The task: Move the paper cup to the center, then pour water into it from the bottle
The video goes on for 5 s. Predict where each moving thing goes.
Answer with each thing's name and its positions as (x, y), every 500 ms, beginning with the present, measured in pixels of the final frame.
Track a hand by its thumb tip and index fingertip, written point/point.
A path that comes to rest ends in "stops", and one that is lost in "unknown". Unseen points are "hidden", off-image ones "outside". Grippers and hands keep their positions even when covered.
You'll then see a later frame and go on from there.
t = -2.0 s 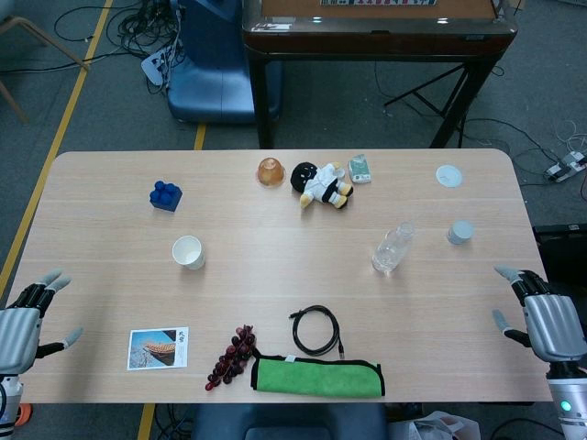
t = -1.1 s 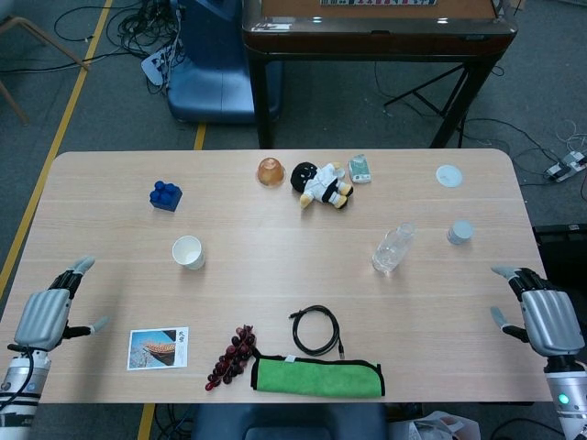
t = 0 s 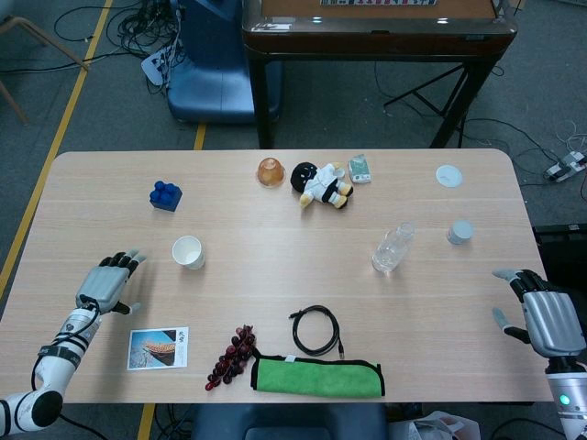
white paper cup: (189, 252) (189, 252) (189, 252) (203, 252) (222, 252) (241, 253) (261, 256) (277, 257) (288, 257) (298, 258) (310, 260)
left robot hand: (139, 305)/(145, 257) (147, 294)/(154, 252) (164, 291)/(170, 250) (181, 291)/(186, 248) (200, 292)/(206, 250) (217, 292)/(227, 249) (235, 295)/(246, 253) (250, 299)/(264, 259) (260, 297)/(275, 256) (270, 295)/(284, 256) (279, 299)/(296, 258)

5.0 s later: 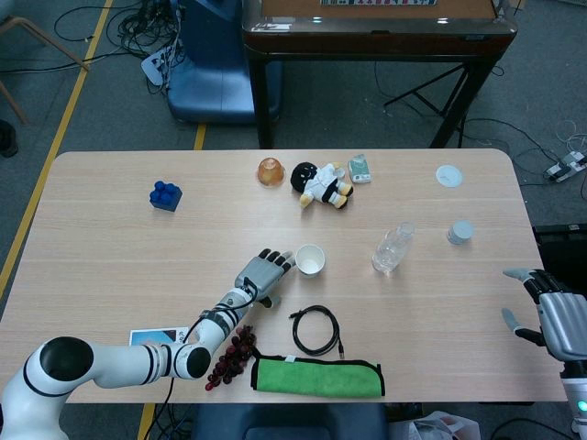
left robot hand: (279, 299)/(296, 258) (285, 300)/(304, 262) (272, 296)/(289, 257) (227, 288)/(241, 246) (177, 293)/(189, 247) (133, 305)/(138, 257) (116, 319)/(115, 269) stops
right robot hand: (504, 309)/(504, 271) (502, 310)/(501, 272) (499, 312)/(498, 274) (494, 312)/(493, 275) (489, 303)/(489, 266) (468, 295)/(474, 250) (452, 280)/(466, 225) (441, 269)/(454, 217) (421, 265)/(431, 213) (399, 266)/(405, 216) (386, 267)/(391, 217)

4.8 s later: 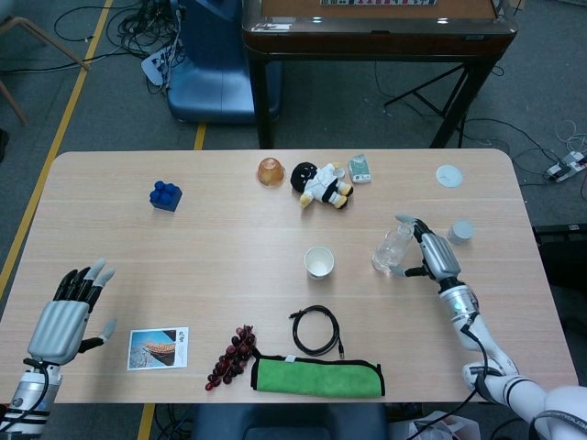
clear plastic water bottle: (392, 249) (386, 250) (380, 253) (378, 254) (382, 245) (378, 236) (370, 230) stops
right robot hand: (390, 266)/(395, 216) (381, 268)/(383, 218) (375, 270)/(374, 229) (372, 270)/(375, 234) (373, 260)/(378, 226) (373, 251)/(371, 214) (371, 246)/(359, 212) (371, 245)/(358, 215) stops

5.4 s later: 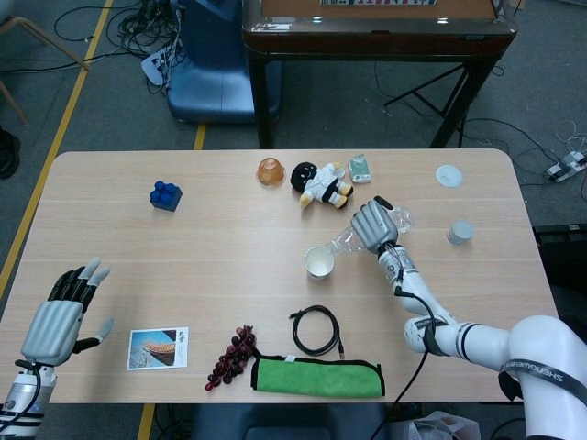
clear plastic water bottle: (371, 231) (371, 230) (373, 228) (372, 227) (368, 227) (366, 229) (364, 233) (363, 239) (365, 246) (368, 252) (367, 256)
right robot hand: (369, 242)/(353, 218) (367, 241)/(351, 218) (367, 240)/(350, 218) (366, 239)/(348, 219) (363, 239)/(345, 219) (362, 240)/(345, 220) (364, 245)/(349, 220) (367, 253)/(353, 223) (367, 262)/(359, 226) (364, 268)/(364, 230) (361, 272)/(367, 234)

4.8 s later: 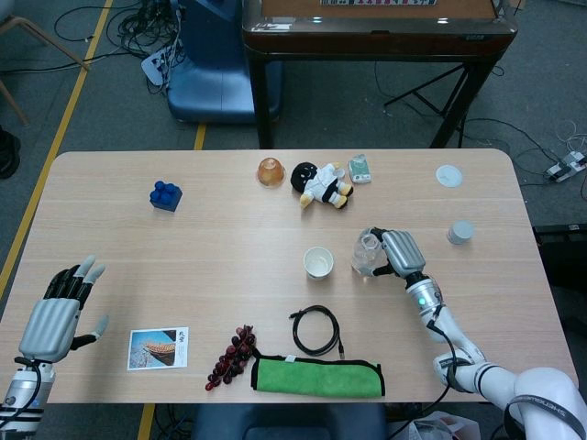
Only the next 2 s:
right robot hand: (361, 270)/(366, 232) (360, 273)/(369, 236) (364, 274)/(362, 226) (396, 277)/(394, 228) (444, 291)/(445, 237)

